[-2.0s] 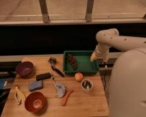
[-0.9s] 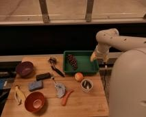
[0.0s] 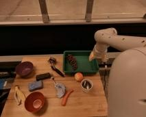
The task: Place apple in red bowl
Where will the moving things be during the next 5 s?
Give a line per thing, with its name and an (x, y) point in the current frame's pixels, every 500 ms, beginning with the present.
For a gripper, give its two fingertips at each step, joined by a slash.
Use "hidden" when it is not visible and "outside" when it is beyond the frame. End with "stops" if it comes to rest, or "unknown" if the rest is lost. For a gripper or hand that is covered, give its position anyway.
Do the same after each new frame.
robot's right gripper: (90, 61)/(101, 60) (82, 59)/(93, 58) (80, 60)/(91, 58) (77, 64)/(88, 62) (74, 69)/(85, 67) (73, 72)/(84, 70) (74, 74)/(85, 72) (75, 76)/(86, 75) (74, 78)/(84, 77) (74, 78)/(83, 78) (77, 78)/(79, 78)

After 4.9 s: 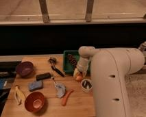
red-yellow apple: (79, 77) (77, 70) (75, 64) (73, 57) (71, 56) (67, 58) (57, 68) (52, 72) (48, 76) (40, 86) (39, 88)
robot's right gripper: (77, 78)/(80, 78) (78, 77)/(79, 77) (78, 69)/(79, 69) (72, 59)/(73, 59) (70, 58)/(71, 58) (66, 60)/(67, 60) (56, 71)/(57, 70) (55, 72)/(56, 72) (49, 78)/(49, 77) (39, 90)/(40, 89) (40, 90)/(40, 89)

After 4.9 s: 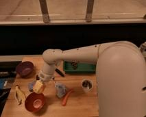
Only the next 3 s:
red-yellow apple: (39, 88) (36, 92) (33, 96) (33, 99) (34, 100) (35, 101) (36, 104)
robot's right gripper: (39, 90)/(40, 89) (37, 93)/(38, 92) (33, 98)/(33, 97) (30, 105)/(35, 101) (28, 106)/(38, 97) (28, 105)/(38, 97) (30, 97)/(41, 87)

